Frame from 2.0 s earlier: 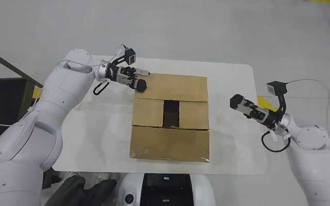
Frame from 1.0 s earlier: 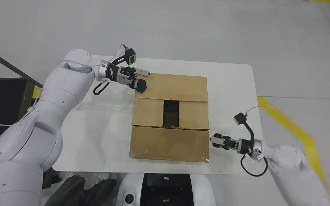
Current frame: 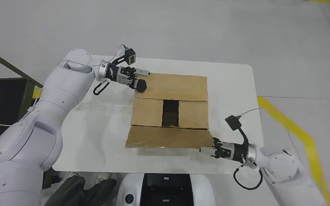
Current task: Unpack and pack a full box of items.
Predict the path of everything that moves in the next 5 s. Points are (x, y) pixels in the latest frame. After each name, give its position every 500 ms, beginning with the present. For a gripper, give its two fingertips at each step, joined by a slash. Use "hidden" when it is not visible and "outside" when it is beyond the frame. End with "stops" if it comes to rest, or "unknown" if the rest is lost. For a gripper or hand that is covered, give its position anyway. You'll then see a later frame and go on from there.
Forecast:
brown cardboard box: (171, 111) (172, 104) stops
robot's right gripper: (200, 151)/(200, 139) (207, 149)/(203, 132) (210, 128)/(205, 117) (207, 108)/(203, 104) (204, 96)/(202, 100) (205, 91)/(203, 99) (205, 92)/(202, 99) (208, 89)/(202, 99) (207, 87)/(204, 102) stops

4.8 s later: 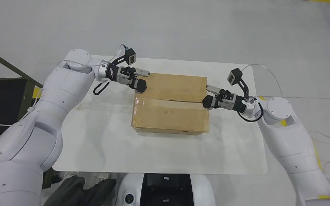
robot's left gripper: (145, 89)/(148, 73) (145, 85)/(144, 69) (132, 81)/(120, 64) (117, 84)/(97, 67) (115, 87)/(95, 71) (108, 81)/(78, 64) (110, 94)/(84, 83) (108, 96)/(83, 87) (108, 105)/(83, 99) (118, 110)/(100, 102) (122, 105)/(108, 94)

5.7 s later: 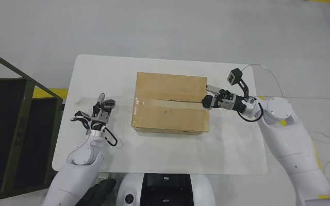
clear tape strip: (106, 100) (106, 99) (105, 97) (106, 95) (115, 93) (130, 94) (140, 95) (140, 98) stops
robot's left gripper: (111, 99)/(102, 93) (108, 97)/(102, 92) (104, 94)/(103, 93) (102, 91)/(97, 88) (118, 87)/(112, 85) (138, 91)/(134, 89) (149, 93)/(145, 91) (160, 104)/(154, 100) (155, 114)/(140, 117) (121, 103)/(92, 106) (120, 89)/(107, 77)

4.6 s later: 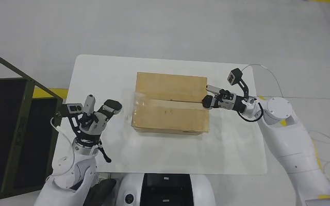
clear tape strip: (138, 100) (139, 100) (143, 100) (148, 100) (151, 100) stops
robot's left gripper: (117, 98)/(90, 98) (122, 91)/(111, 78) (135, 92)/(126, 78) (151, 92)/(149, 81) (130, 88)/(116, 81) (94, 83)/(70, 71) (81, 88)/(59, 75) (68, 81)/(42, 68) stops
robot's right gripper: (207, 86)/(203, 101) (207, 86)/(203, 101) (207, 86)/(203, 101) (207, 86)/(203, 101) (207, 86)/(203, 101) (207, 86)/(203, 101) (207, 86)/(203, 101) (207, 86)/(203, 101) (207, 86)/(203, 101) (208, 86)/(203, 101) (201, 82)/(196, 99)

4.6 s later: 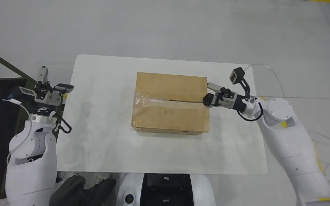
clear tape strip: (151, 100) (151, 100) (151, 100) (151, 100) (153, 99) (157, 99) (160, 99) (163, 99) (164, 99) (166, 99) (168, 99)
robot's right gripper: (208, 83)/(204, 99) (195, 83)/(191, 100) (167, 86)/(172, 102) (164, 87)/(168, 102) (145, 81)/(153, 99) (153, 72)/(159, 95) (162, 70)/(166, 94) (172, 67)/(173, 91) (163, 76)/(167, 94) (160, 69)/(167, 90) (178, 72)/(181, 93)

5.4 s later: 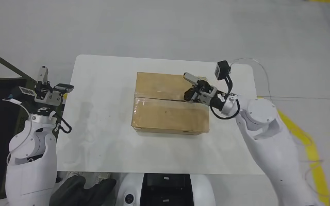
robot's right gripper: (185, 73)/(185, 94) (165, 67)/(171, 90) (168, 71)/(175, 94) (192, 74)/(193, 97) (192, 80)/(194, 101) (173, 84)/(181, 103) (193, 74)/(194, 96) (208, 72)/(204, 95) (207, 76)/(206, 98) (210, 76)/(210, 96) (210, 82)/(214, 99)

